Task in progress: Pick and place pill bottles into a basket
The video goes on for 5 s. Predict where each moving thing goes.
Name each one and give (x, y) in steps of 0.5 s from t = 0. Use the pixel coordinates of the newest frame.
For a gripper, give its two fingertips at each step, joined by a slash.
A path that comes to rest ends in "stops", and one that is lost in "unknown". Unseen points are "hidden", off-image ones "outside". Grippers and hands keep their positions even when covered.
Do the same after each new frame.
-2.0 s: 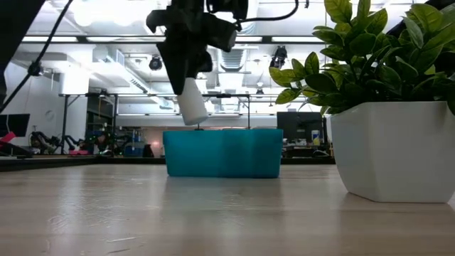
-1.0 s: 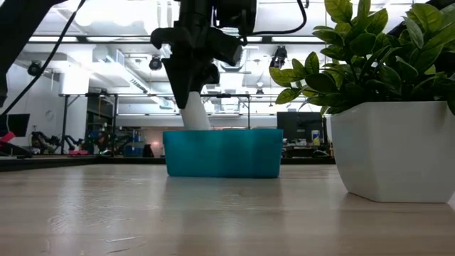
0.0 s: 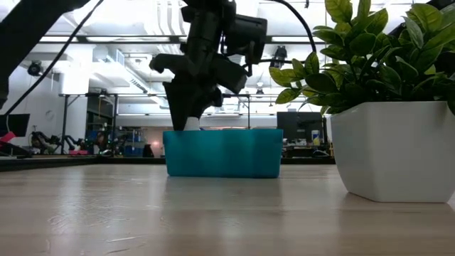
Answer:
robot's left gripper: (184, 135)/(176, 133) (187, 139)/(180, 137) (186, 144)/(179, 142) (188, 144)/(178, 140) (186, 113)/(178, 108) (215, 27)/(213, 22) (196, 12)/(196, 12) (156, 32)/(156, 32) (125, 39)/(125, 39) (108, 49)/(108, 49) (104, 56)/(104, 56)
robot's right gripper: (349, 104)/(349, 104) (350, 104)/(350, 104) (350, 104)/(350, 104) (350, 104)/(350, 104) (350, 104)/(350, 104) (345, 96)/(345, 96) (343, 90)/(343, 90) (341, 80)/(341, 80) (341, 64)/(341, 64) (348, 68)/(348, 68) (352, 72)/(352, 72)

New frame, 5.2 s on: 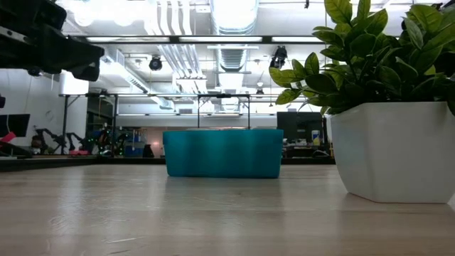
robot's left gripper: (101, 60)/(101, 60) (99, 62)/(99, 62) (104, 69)/(104, 69) stops

